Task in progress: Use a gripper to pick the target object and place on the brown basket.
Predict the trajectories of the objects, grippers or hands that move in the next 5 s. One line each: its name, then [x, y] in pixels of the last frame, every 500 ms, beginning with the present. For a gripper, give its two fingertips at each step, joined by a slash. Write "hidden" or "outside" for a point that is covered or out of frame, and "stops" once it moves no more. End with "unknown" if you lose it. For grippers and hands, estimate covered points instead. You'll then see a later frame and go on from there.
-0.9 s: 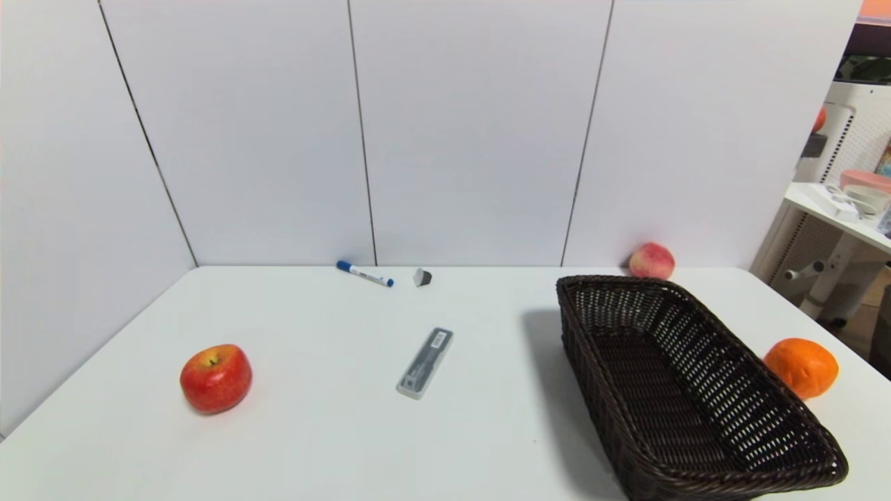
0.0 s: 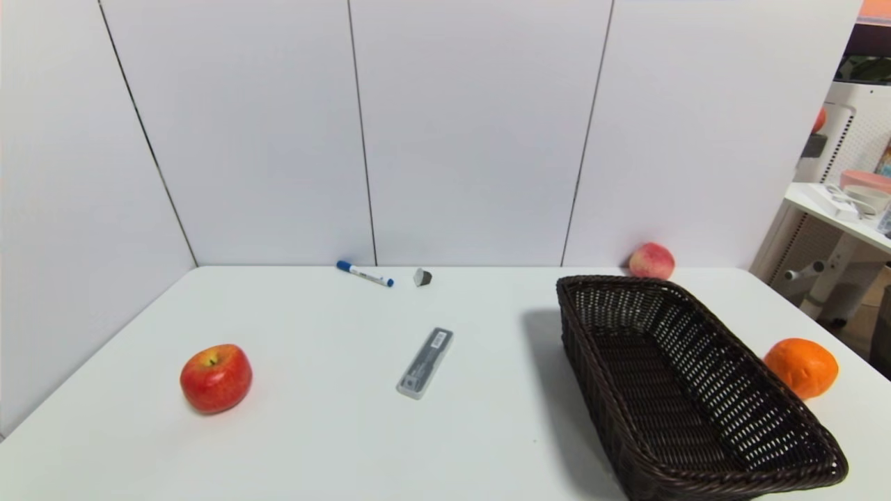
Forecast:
robot's left gripper: outside [71, 318]/[157, 346] [284, 254]/[342, 279] [321, 293]/[376, 313] [356, 304]/[408, 320] [384, 331]/[435, 351] [394, 343]/[444, 364] [405, 346]/[456, 372] [407, 347]/[458, 373] [411, 351]/[449, 369] [420, 354]/[438, 363]

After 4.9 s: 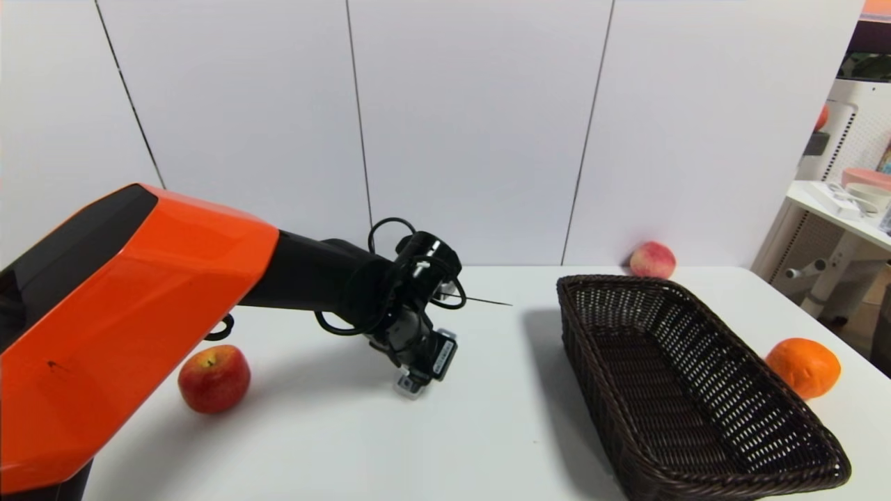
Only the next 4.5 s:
flat gray plastic case: [425, 362] [446, 329] [553, 257] [606, 336] [647, 385] stops
robot's left gripper: [421, 355]/[438, 363] [435, 321]/[453, 328] [536, 250]/[559, 258] [620, 273]/[651, 285] [612, 274]/[678, 302] [477, 329]/[544, 382] [199, 408]/[261, 469] [16, 481]/outside outside outside

